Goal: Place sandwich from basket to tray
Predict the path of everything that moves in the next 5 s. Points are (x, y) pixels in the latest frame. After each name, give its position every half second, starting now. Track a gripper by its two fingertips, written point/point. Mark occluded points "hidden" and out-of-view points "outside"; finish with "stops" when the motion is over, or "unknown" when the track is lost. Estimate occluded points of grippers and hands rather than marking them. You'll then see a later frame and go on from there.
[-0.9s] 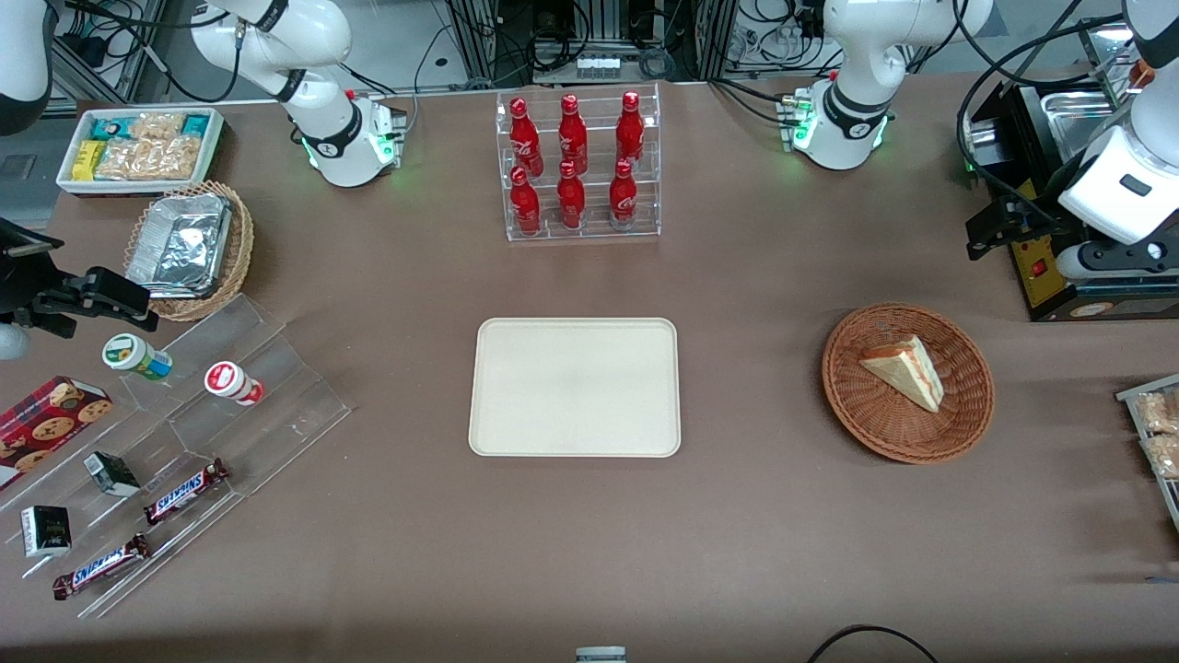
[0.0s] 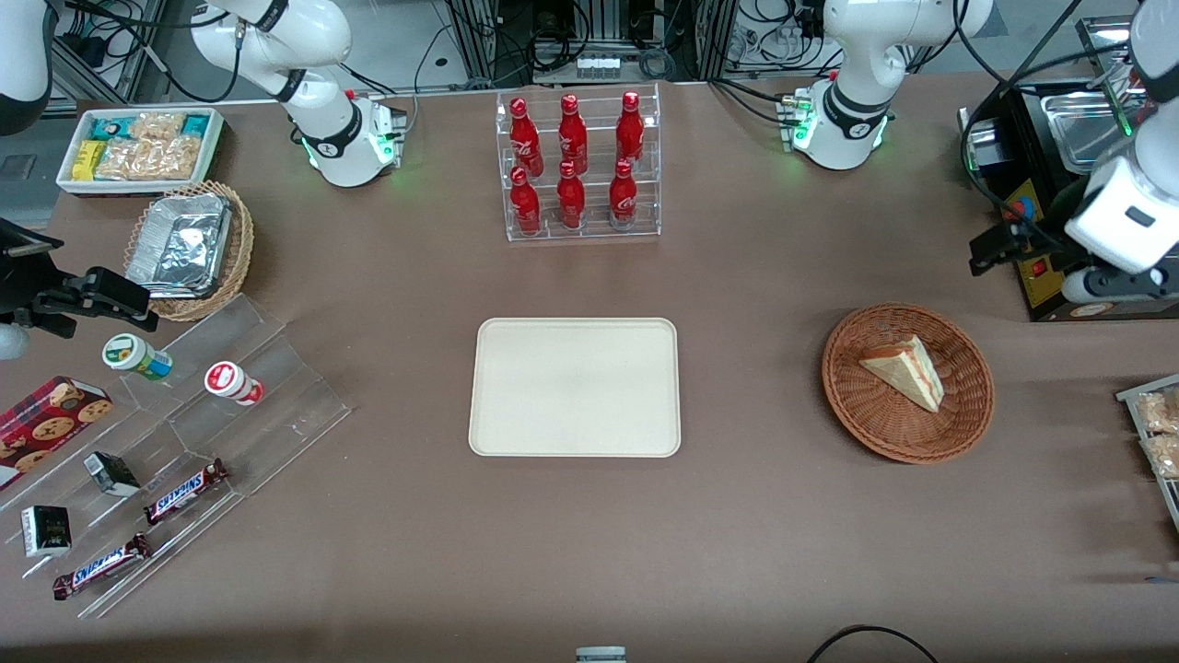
triangular sandwich: (905, 370) (905, 370) (905, 370) (905, 370) (904, 371) (901, 373) (899, 376) (806, 382) hidden hidden hidden
gripper: (976, 270)/(1049, 264) (971, 337)/(1031, 315) (939, 375)/(980, 341) (906, 391)/(938, 356) (893, 388)/(921, 355) (895, 380)/(910, 362) (893, 386)/(906, 373) (803, 389)/(818, 381) (692, 362)/(705, 360) (637, 363)/(649, 363) (632, 373)/(652, 373)

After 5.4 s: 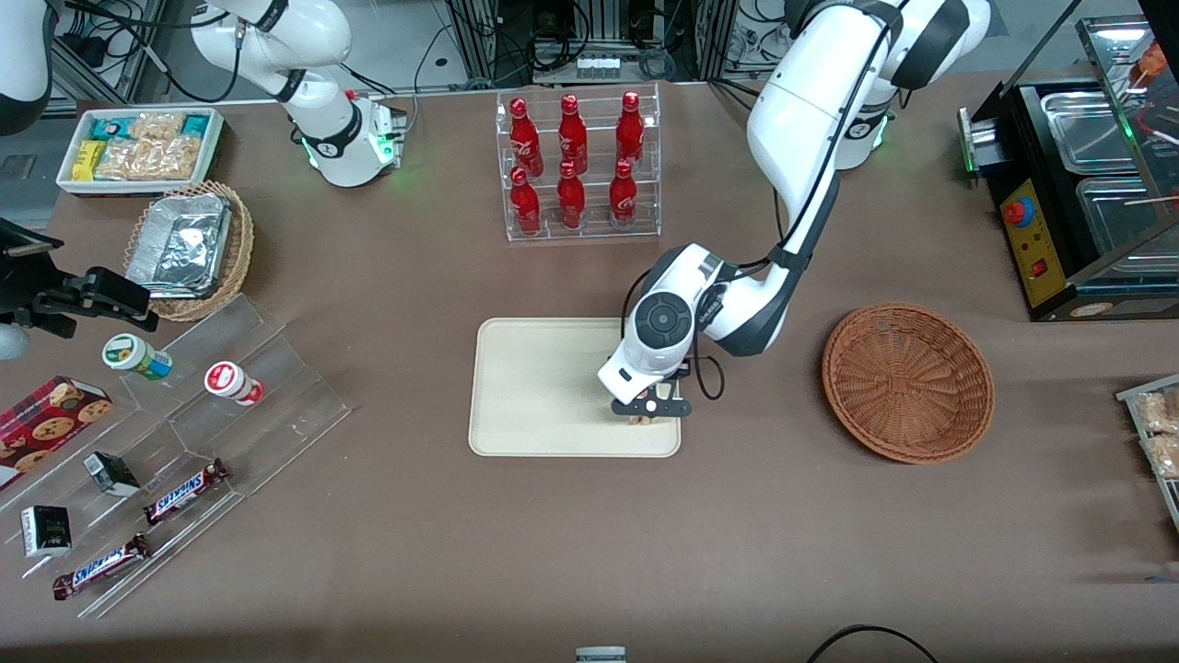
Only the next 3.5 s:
gripper: (635, 377)/(655, 378) (626, 378)/(664, 379) (663, 374)/(712, 371) (774, 370)/(835, 357) (876, 332)/(941, 320) (965, 283)/(1037, 273) (965, 267)/(1041, 260) (952, 259)/(1027, 255)

